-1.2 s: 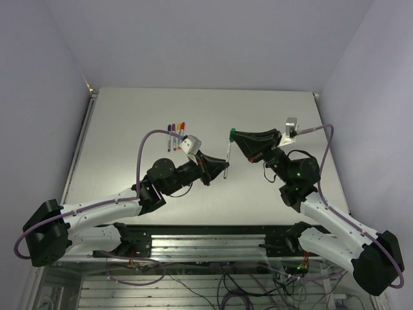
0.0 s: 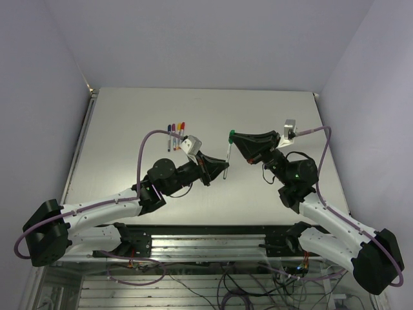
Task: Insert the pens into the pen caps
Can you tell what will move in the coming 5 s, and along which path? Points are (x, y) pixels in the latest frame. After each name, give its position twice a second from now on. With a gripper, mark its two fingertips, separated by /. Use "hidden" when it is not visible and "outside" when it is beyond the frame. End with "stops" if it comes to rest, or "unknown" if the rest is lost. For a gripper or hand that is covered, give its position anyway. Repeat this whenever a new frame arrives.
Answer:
white pen barrel: (228, 159) (227, 158) (227, 157) (227, 157) (227, 156) (228, 157) (227, 158) (224, 159) (223, 157) (223, 155) (217, 147)
green pen cap: (231, 137) (231, 136) (230, 133) (230, 134) (230, 134) (230, 135) (229, 137) (228, 139) (226, 139) (224, 139) (216, 133)
robot's left gripper: (228, 163)/(228, 163) (228, 163)/(228, 163) (228, 163)/(228, 163) (228, 162)/(228, 162) (228, 162)/(228, 162) (228, 162)/(228, 162) (227, 162)/(227, 162) (224, 160)/(224, 160) (222, 157)/(222, 157) (224, 153)/(224, 153) (219, 151)/(219, 151)
robot's right gripper: (232, 134)/(232, 134) (231, 133)/(231, 133) (231, 130)/(231, 129) (231, 131)/(232, 130) (231, 132)/(232, 131) (231, 133)/(231, 132) (230, 134)/(231, 134) (229, 137)/(229, 137) (226, 138)/(227, 138) (223, 138)/(224, 138) (219, 140)/(220, 139)

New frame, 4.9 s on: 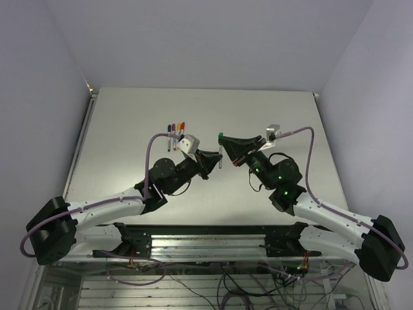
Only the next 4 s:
white pen barrel: (221, 153) (202, 121) (198, 126) (194, 132) (189, 136) stops
green pen cap: (221, 138) (193, 107) hidden hidden hidden hidden hidden hidden (190, 125)
robot's left gripper: (220, 152)/(220, 152) (204, 123)/(204, 123) (197, 119)/(197, 119) (203, 131)/(203, 131) (190, 136)/(191, 136) (186, 138)/(190, 138) (188, 130)/(192, 130) (178, 123)/(183, 123) (152, 133)/(157, 132)
robot's right gripper: (220, 140)/(220, 139) (210, 163)/(213, 161) (236, 151)/(241, 152) (248, 157)/(257, 159) (248, 159)/(256, 161) (245, 159)/(253, 161) (246, 159)/(253, 161) (279, 145)/(285, 149) (299, 143)/(314, 157)

